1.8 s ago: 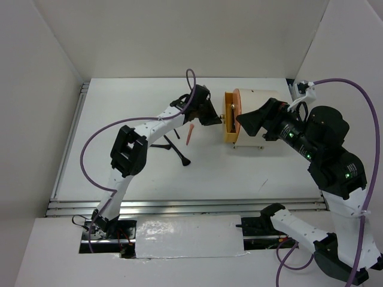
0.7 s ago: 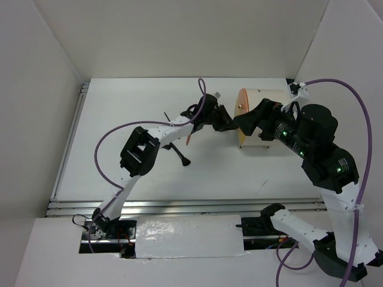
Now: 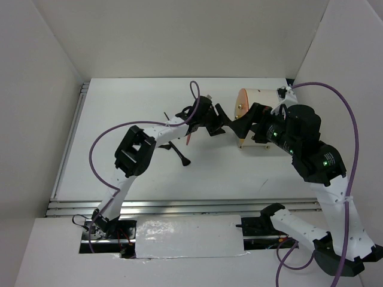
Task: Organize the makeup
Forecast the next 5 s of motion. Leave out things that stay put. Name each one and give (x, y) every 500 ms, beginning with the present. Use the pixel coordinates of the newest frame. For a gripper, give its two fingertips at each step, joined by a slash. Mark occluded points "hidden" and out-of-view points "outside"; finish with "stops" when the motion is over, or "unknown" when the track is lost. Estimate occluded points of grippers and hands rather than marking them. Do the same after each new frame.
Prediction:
grey-green drawer with gold knob: (241, 129) (241, 128) (242, 127) (242, 127) (242, 127) (241, 127) (236, 125) (231, 124) (228, 124) stops
robot's left gripper: (224, 131)/(234, 123) (227, 133)/(233, 126) (232, 130)/(235, 123) (233, 127)/(236, 120) (235, 129)/(238, 122) (236, 127)/(237, 123) (224, 129)/(225, 124) (215, 128)/(217, 123) (209, 131)/(213, 120) (182, 104)/(193, 89) (133, 150)/(146, 137)
robot's right gripper: (230, 122)/(249, 125) (231, 122)/(250, 125) (231, 122)/(250, 125) (231, 122)/(250, 125) (231, 122)/(250, 125) (232, 122)/(251, 125) (230, 123)/(249, 126) (230, 124)/(249, 126) (230, 124)/(248, 127) (228, 124)/(246, 127) (221, 125)/(238, 128)

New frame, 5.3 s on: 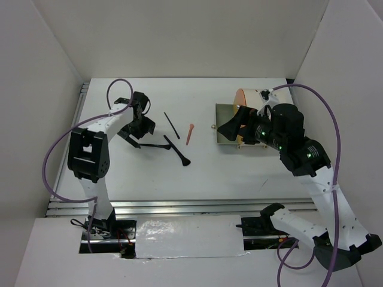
medium black makeup brush: (153, 145) (153, 145) (149, 154) (157, 152) (191, 138) (207, 138) (212, 137) (218, 127) (223, 120) (225, 121) (225, 124)
robot's left gripper: (139, 148)/(151, 134) (147, 152)/(156, 139) (148, 157)/(149, 154) (149, 154)/(151, 152) (193, 141)/(195, 140) (208, 142)/(210, 141) (210, 143)/(214, 141) (177, 135)/(192, 128) (153, 145)/(170, 139) (152, 151)/(169, 146) (151, 152)/(168, 148)
robot's right gripper: (218, 127)/(235, 129) (218, 128)/(235, 130) (219, 128)/(236, 130) (212, 128)/(228, 130) (202, 131)/(216, 134) (203, 131)/(213, 134) (207, 132)/(208, 132) (216, 117)/(218, 117) (226, 111)/(228, 112) (226, 113)/(228, 114) (227, 117)/(229, 118)

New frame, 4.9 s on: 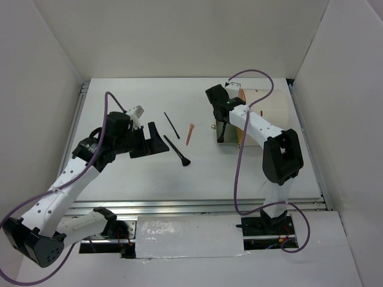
medium black makeup brush: (225, 124) (228, 128) (234, 133) (235, 134) hidden hidden hidden hidden hidden (235, 134) (235, 134)
large black powder brush: (177, 151) (177, 151) (177, 151) (177, 151) (177, 151) (174, 154) (177, 150) (189, 137) (188, 136) (207, 122) (225, 115)
robot's left gripper: (151, 152)/(168, 148) (150, 151)/(168, 148) (143, 153)/(162, 147) (142, 157)/(161, 147) (158, 147)/(173, 137) (168, 150)/(170, 149) (181, 130)/(183, 128) (190, 132)/(191, 131) (182, 127)/(192, 120) (144, 117)/(162, 105) (141, 138)/(160, 130)
robot's right gripper: (227, 117)/(229, 117) (222, 120)/(232, 122) (210, 113)/(226, 116) (193, 120)/(212, 120) (201, 134)/(220, 133) (203, 137)/(220, 134) (187, 151)/(201, 146) (182, 140)/(190, 138) (181, 136)/(183, 136) (199, 113)/(202, 114) (227, 112)/(230, 113)

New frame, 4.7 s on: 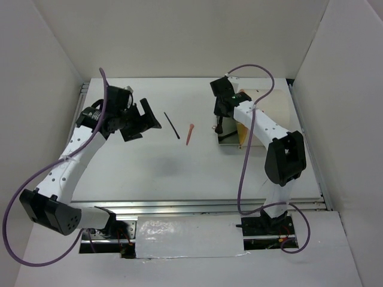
large black powder brush: (222, 114) (227, 117) (226, 123) (226, 127) (227, 128) (227, 129) (227, 129) (227, 129) (227, 129) hidden hidden
thin black liner brush: (172, 126) (172, 126) (172, 126) (172, 126) (172, 126) (172, 126) (172, 126) (172, 126) (165, 134) (164, 145) (172, 142)
robot's left gripper: (141, 136)/(160, 126) (141, 139)/(160, 132) (143, 145)/(161, 138) (142, 146)/(161, 139) (143, 147)/(161, 140) (142, 141)/(161, 132) (157, 128)/(173, 120) (163, 132)/(176, 126) (165, 139)/(166, 139) (163, 152)/(163, 152) (171, 145)/(171, 145)
robot's right gripper: (221, 112)/(224, 112) (228, 115)/(231, 115) (228, 122)/(231, 123) (225, 123)/(230, 125) (222, 116)/(232, 119) (199, 104)/(218, 108) (209, 132)/(228, 133) (212, 141)/(229, 140) (211, 140)/(229, 138) (204, 141)/(221, 140) (195, 142)/(210, 143)

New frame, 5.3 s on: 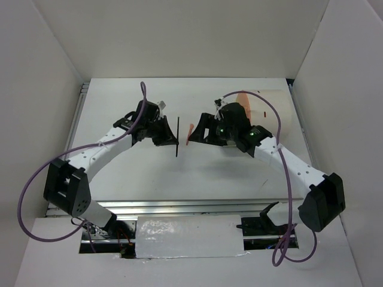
thin black liner brush: (177, 137) (184, 135) (190, 131) (215, 116) (230, 124) (232, 128) (237, 135) stops
small coral pink brush: (190, 134) (190, 134) (190, 134) (190, 134) (190, 134) (190, 134) (190, 134) (190, 134) (191, 135) (197, 135) (216, 121)
robot's left gripper: (178, 142)/(178, 142) (184, 141)/(184, 141) (176, 144)/(190, 139) (157, 144)/(175, 138) (154, 152)/(172, 147) (155, 153)/(173, 148) (156, 151)/(174, 146) (171, 138)/(189, 138) (189, 133)/(194, 133) (192, 139)/(192, 139) (221, 115)/(221, 115)
robot's right gripper: (189, 138)/(203, 140) (180, 129)/(190, 132) (183, 128)/(183, 128) (218, 108)/(219, 108) (235, 116)/(236, 116) (231, 117)/(237, 118) (224, 115)/(236, 117) (212, 109)/(231, 112) (218, 123)/(236, 124) stops

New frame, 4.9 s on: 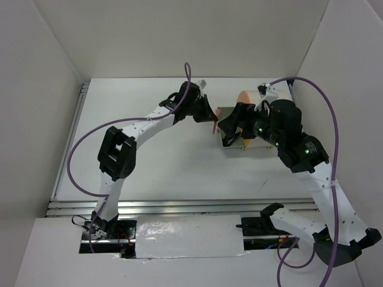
grey-green drawer with gold knob: (231, 127) (231, 127) (231, 127) (231, 127) (233, 127) (238, 127) (241, 128) stops
large black powder brush: (229, 130) (229, 130) (229, 130) (229, 130) (232, 130) (238, 130) hidden hidden hidden hidden hidden
small coral pink brush: (216, 121) hidden (224, 130) hidden hidden hidden hidden hidden hidden hidden hidden
robot's left gripper: (216, 119)/(216, 119) (222, 118)/(234, 110) (202, 107)/(202, 107) (208, 128)/(208, 128) (220, 127)/(221, 127) (226, 128)/(227, 127) (231, 129)/(233, 128) (233, 129)/(236, 127) (215, 127)/(225, 119) (130, 97)/(150, 88) (64, 137)/(89, 123)
robot's right gripper: (219, 122)/(237, 122) (220, 122)/(239, 122) (220, 121)/(239, 121) (217, 122)/(235, 124) (215, 123)/(233, 125) (215, 123)/(233, 125) (215, 124)/(233, 126) (216, 124)/(234, 125) (217, 124)/(235, 125) (233, 105)/(256, 108) (270, 115)/(296, 123)

